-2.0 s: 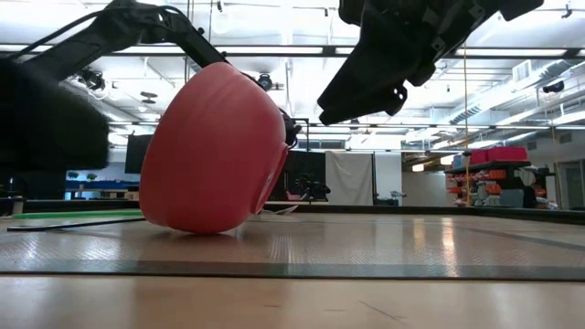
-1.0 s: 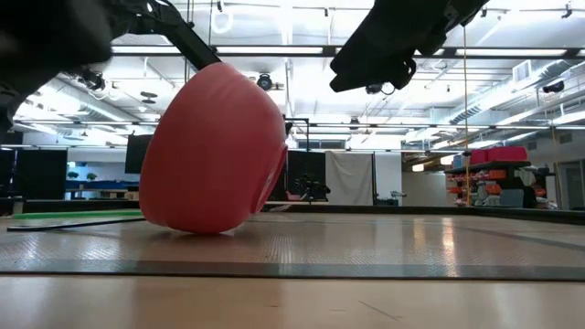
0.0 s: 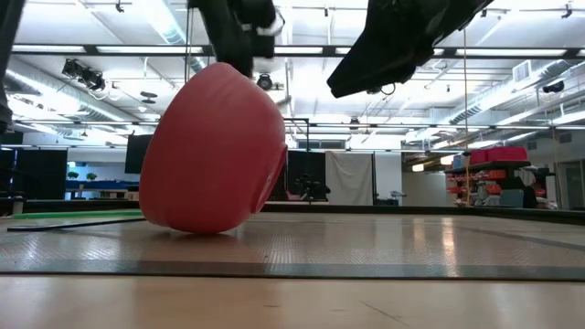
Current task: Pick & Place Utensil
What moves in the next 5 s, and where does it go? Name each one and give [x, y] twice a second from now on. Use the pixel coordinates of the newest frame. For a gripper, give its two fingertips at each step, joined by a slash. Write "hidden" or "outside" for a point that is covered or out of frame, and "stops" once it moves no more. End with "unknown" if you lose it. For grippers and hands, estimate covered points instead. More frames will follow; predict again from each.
pink bowl: [213, 150] [213, 150] [218, 151] [239, 153] [251, 154] [278, 159] [299, 162] [326, 177] [337, 184] stops
lavender plastic knife: hidden [204, 85] [148, 103] [166, 133] [201, 159] hidden [256, 175] [267, 166] [276, 164] stops
black plastic fork: [112, 222] [112, 222] [112, 221] [117, 216] [128, 212] [143, 212] [150, 221] stops
robot's left gripper: [250, 110]/[250, 109] [187, 48]/[184, 43] [123, 119]/[116, 116] [192, 135]/[187, 132] [241, 158]/[238, 157] [275, 178]/[272, 177] [282, 182]/[279, 181] [271, 159]/[261, 152] [182, 137]/[173, 136] [192, 199]/[190, 203] [196, 231]/[194, 238]
robot's right gripper: [329, 86]/[333, 94] [330, 89]/[334, 95] [328, 86]/[333, 93] [326, 83]/[331, 91] [329, 84]/[333, 94] [340, 93]/[341, 103] [359, 113]/[356, 123] [355, 131]/[354, 138] [358, 108]/[358, 116] [353, 97]/[353, 107] [348, 92]/[349, 102]

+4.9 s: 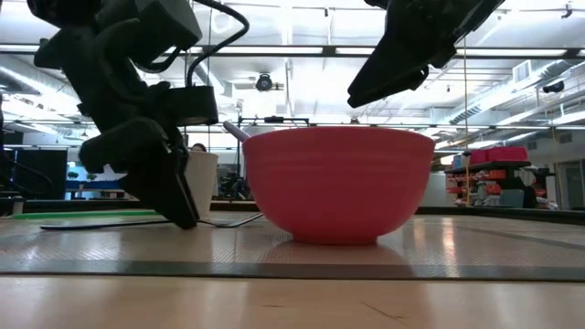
pink bowl: [339, 184] [340, 184] [335, 184] [335, 184] [333, 184] [324, 183] [319, 183] [314, 183] stops
lavender plastic knife: [278, 164] [279, 164] [272, 164] [272, 164] [269, 162] [255, 156] [250, 155] [245, 154] [241, 153] stops
black plastic fork: [153, 222] [156, 221] [178, 199] [199, 123] [234, 96] [256, 111] [257, 118] [257, 124] [259, 134] [262, 152] [256, 160]
robot's left gripper: [196, 229]/[194, 236] [187, 241]/[187, 241] [172, 205]/[172, 205] [196, 117]/[195, 116] [258, 107]/[258, 106] [277, 115]/[276, 114] [271, 121]/[270, 120] [265, 124]/[264, 123] [275, 139]/[274, 139] [288, 149]/[284, 146] [280, 101]/[275, 92]
robot's right gripper: [350, 94]/[350, 104] [347, 90]/[348, 101] [361, 97]/[361, 105] [416, 121]/[411, 129] [405, 148]/[399, 155] [410, 126]/[404, 135] [426, 188]/[416, 192] [426, 199]/[419, 200] [433, 201]/[426, 202] stops

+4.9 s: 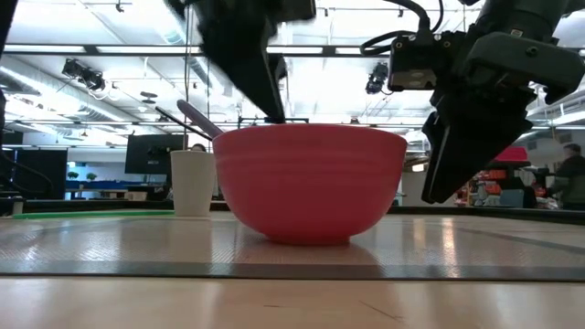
white paper cup: [194, 183] [194, 183] [194, 183] [194, 183] [194, 183] [194, 183] [194, 183] [194, 183] [203, 183] [207, 183] [209, 184]
robot's left gripper: [284, 128]/[278, 121] [202, 77]/[201, 73] [145, 126]/[150, 125] [143, 159]/[150, 159] [143, 169]/[154, 170] [159, 172]/[179, 169] [159, 175]/[178, 176] [172, 172]/[185, 175] [185, 165]/[192, 164] [189, 163]/[192, 162] [190, 162]/[192, 161]
robot's right gripper: [433, 201]/[426, 202] [444, 178]/[438, 179] [398, 103]/[398, 108] [358, 84]/[361, 89] [343, 82]/[348, 86] [337, 80]/[345, 87] [311, 86]/[325, 92] [264, 130]/[283, 135] [245, 162]/[268, 167] [215, 164]/[239, 166] [205, 158]/[231, 163]

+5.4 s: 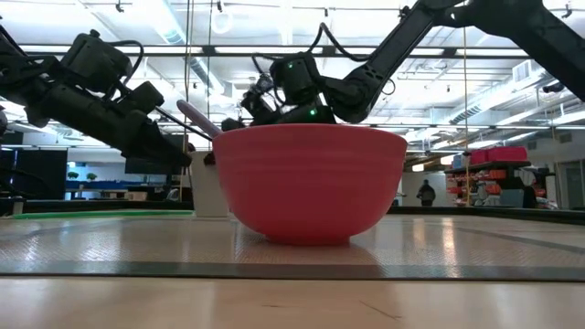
white paper cup: [211, 184] [215, 184] [217, 179] [209, 172] [303, 119] [349, 138] [396, 158] [405, 169] [405, 177] stops
robot's left gripper: [191, 162]/[192, 160] [193, 161]/[191, 157] [195, 156]/[194, 151] [188, 170]/[180, 153] [186, 156]/[178, 139] [185, 155]/[181, 136] [184, 155]/[186, 138] stops
robot's right gripper: [202, 157]/[228, 162] [195, 162]/[222, 165] [196, 157]/[220, 162] [191, 151]/[215, 154] [280, 104]/[298, 115] [378, 125]/[385, 138] [396, 138]/[401, 149] [394, 139]/[401, 151] [391, 153]/[398, 162] [392, 153]/[397, 162] [394, 160]/[400, 171]

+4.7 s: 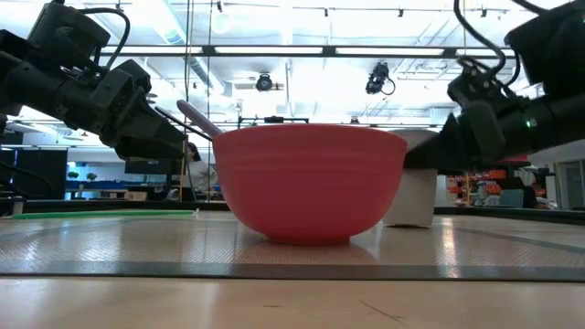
white paper cup: [408, 178] [410, 179] [413, 179] [417, 179] stops
green straw: [104, 214] [104, 214] [104, 214] [104, 214] [104, 214] [104, 214] [104, 214] [104, 214] [104, 214] [99, 214] [107, 201]
robot's left gripper: [184, 154]/[186, 138] [184, 154]/[186, 138] [184, 154]/[186, 138] [184, 155]/[186, 139] [181, 161]/[192, 148] [128, 182]/[147, 183] [113, 193]/[132, 196] [132, 201]/[153, 201] [136, 214]/[149, 215] [130, 218]/[135, 218] [129, 219]/[131, 219]
robot's right gripper: [393, 160]/[399, 168] [399, 168]/[401, 179] [421, 209]/[416, 212] [452, 224]/[443, 231] [497, 189]/[490, 217] [492, 215]/[483, 215] [474, 226]/[465, 218] [487, 184]/[477, 181] [495, 161]/[486, 163] [486, 155]/[479, 161] [483, 155]/[478, 160]

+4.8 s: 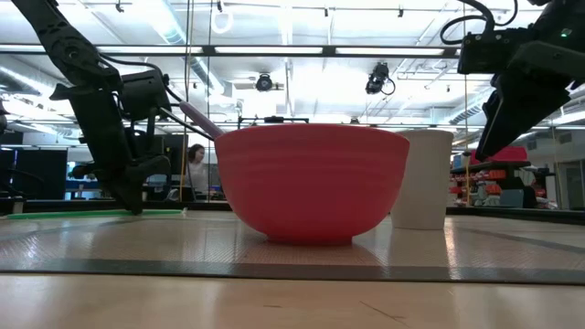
green straw: [95, 214] [125, 183] [154, 152] [186, 119] [222, 77] [236, 60] [234, 60] [234, 60] [249, 61] [321, 67] [394, 72]
robot's left gripper: [129, 219]/[132, 219] [134, 216]/[135, 216] [168, 183]/[169, 183] [226, 89]/[226, 88] [255, 44]/[255, 43] [258, 19]/[258, 17] [258, 19]/[258, 18] [257, 19]/[258, 17] [258, 21]/[258, 19] [222, 48]/[219, 35] [191, 72]/[187, 59]
robot's right gripper: [483, 155]/[478, 160] [480, 136]/[472, 146] [449, 108]/[450, 119] [372, 15]/[390, 42] outside/[331, 27] outside/[284, 14] outside/[266, 15] outside/[264, 5] [261, 0]/[262, 1] outside outside

